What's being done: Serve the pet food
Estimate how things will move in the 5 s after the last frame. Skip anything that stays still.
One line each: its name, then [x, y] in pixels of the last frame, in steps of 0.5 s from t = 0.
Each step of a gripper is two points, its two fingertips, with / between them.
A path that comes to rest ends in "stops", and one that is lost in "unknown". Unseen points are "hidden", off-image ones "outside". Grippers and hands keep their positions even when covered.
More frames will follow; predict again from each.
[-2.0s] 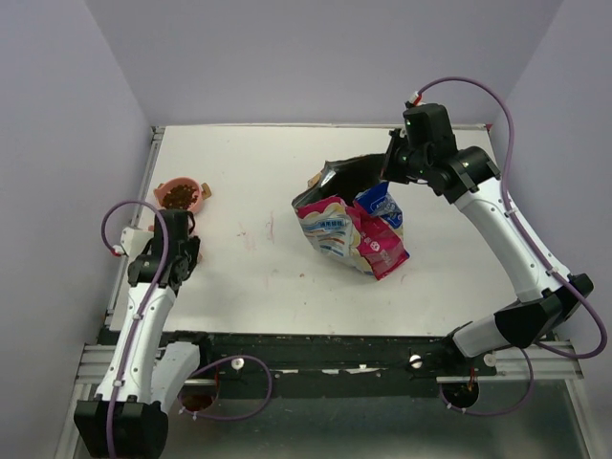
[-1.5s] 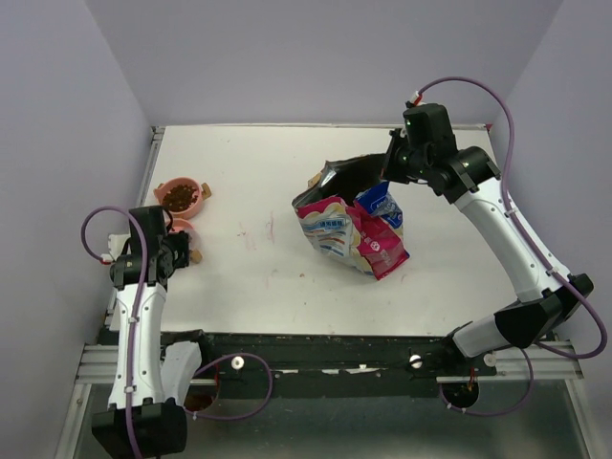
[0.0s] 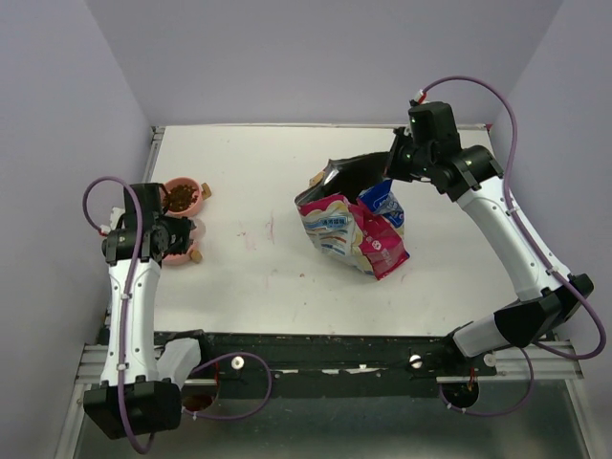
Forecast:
colorful pet food bag: [354, 215] [356, 214] [362, 217] [366, 219] [369, 221] [368, 222] [367, 222] [359, 224] [340, 227] [333, 226] [333, 226]
clear plastic scoop: [185, 231] [251, 210] [270, 229] [277, 234] [283, 239] [283, 240] [284, 241] [281, 242] [275, 242] [259, 249] [245, 254]
robot's left gripper: [191, 236]/[193, 228] [247, 219]/[254, 216] [264, 235]/[271, 234] [268, 238]/[275, 237] [264, 254]/[283, 252] [292, 187]/[317, 189] [324, 190]/[343, 192] [328, 181]/[328, 181] [310, 183]/[310, 183] [304, 176]/[304, 176] [307, 174]/[307, 174]
robot's right gripper: [382, 167]/[382, 167] [387, 166]/[387, 166] [397, 171]/[397, 171] [401, 174]/[401, 174] [402, 175]/[402, 175] [393, 180]/[393, 180] [384, 186]/[384, 186] [382, 189]/[388, 189] [346, 225]/[359, 221] [338, 223]/[370, 209] [336, 230]/[364, 210]

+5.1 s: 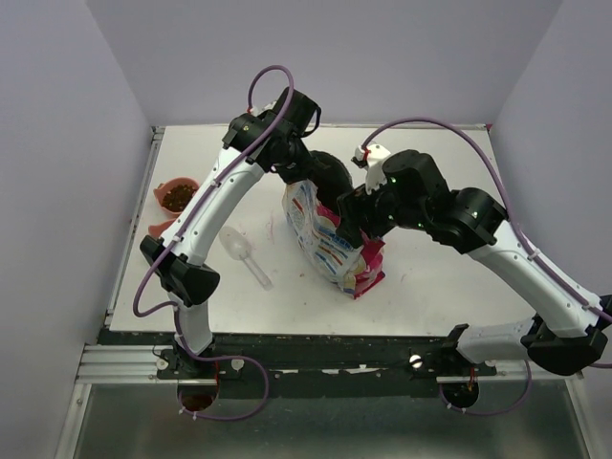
colorful pet food bag: [333, 226] [333, 226] [335, 228] [337, 232] [338, 237] [335, 237] [332, 236] [327, 234] [321, 232] stops
robot's left gripper: [307, 174]/[307, 174] [308, 171]/[308, 171] [287, 119]/[310, 115] [289, 175]/[307, 159] [307, 177]/[309, 175] [299, 176]/[299, 176] [290, 174]/[290, 174] [286, 174]/[286, 174] [281, 171]/[281, 171] stops
robot's right gripper: [338, 231]/[366, 211] [351, 219]/[359, 213] [358, 225]/[358, 225] [358, 228]/[358, 228] [352, 232]/[361, 225] [337, 220]/[358, 205] [348, 211]/[348, 211] [314, 219]/[339, 194] [320, 203]/[320, 203] [329, 209]/[333, 206] [338, 216]/[342, 212]

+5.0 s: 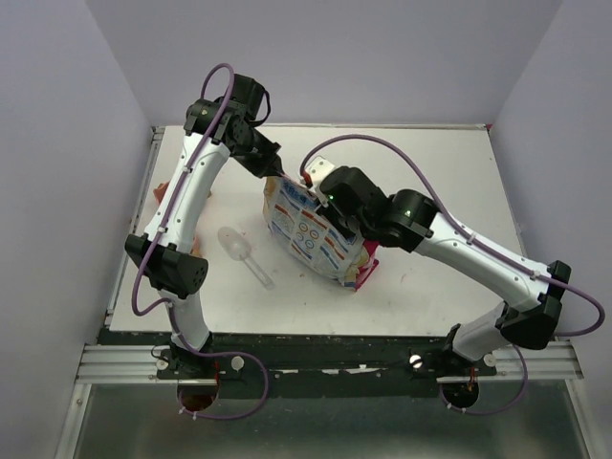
robot's right gripper: [338, 216]/[341, 212] [345, 218]/[349, 214] [353, 224]/[358, 220] [293, 198]/[304, 185] [287, 184]/[287, 184] [298, 190]/[299, 190] [302, 191]/[302, 191] [307, 193]/[307, 193] [321, 199]/[321, 199] [327, 203]/[328, 202] [333, 203]/[333, 203]

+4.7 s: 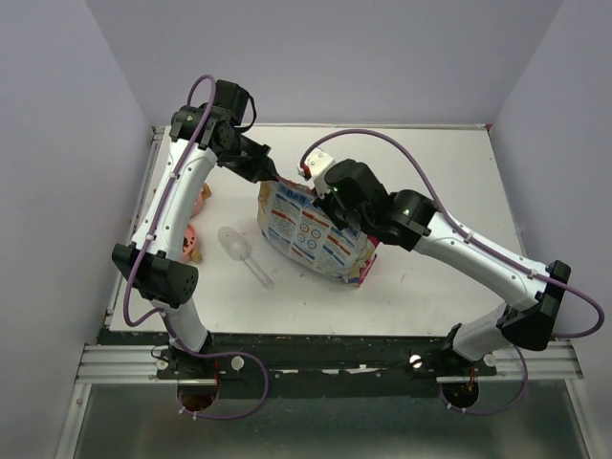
robot's left gripper: [275, 176]/[275, 176] [275, 175]/[275, 175] [275, 176]/[275, 176] [279, 172]/[279, 172] [281, 157]/[281, 157] [264, 140]/[281, 114] [256, 162]/[281, 136] [272, 174]/[298, 149] [272, 169]/[292, 148] [258, 148]/[282, 123] [120, 91]/[151, 71]
robot's right gripper: [331, 203]/[331, 203] [345, 207]/[347, 205] [347, 209]/[347, 209] [342, 215]/[342, 215] [325, 211]/[325, 211] [317, 213]/[317, 213] [308, 214]/[311, 214] [298, 210]/[313, 203] [298, 198]/[320, 186] [340, 159]/[373, 149] [531, 85]/[589, 106]

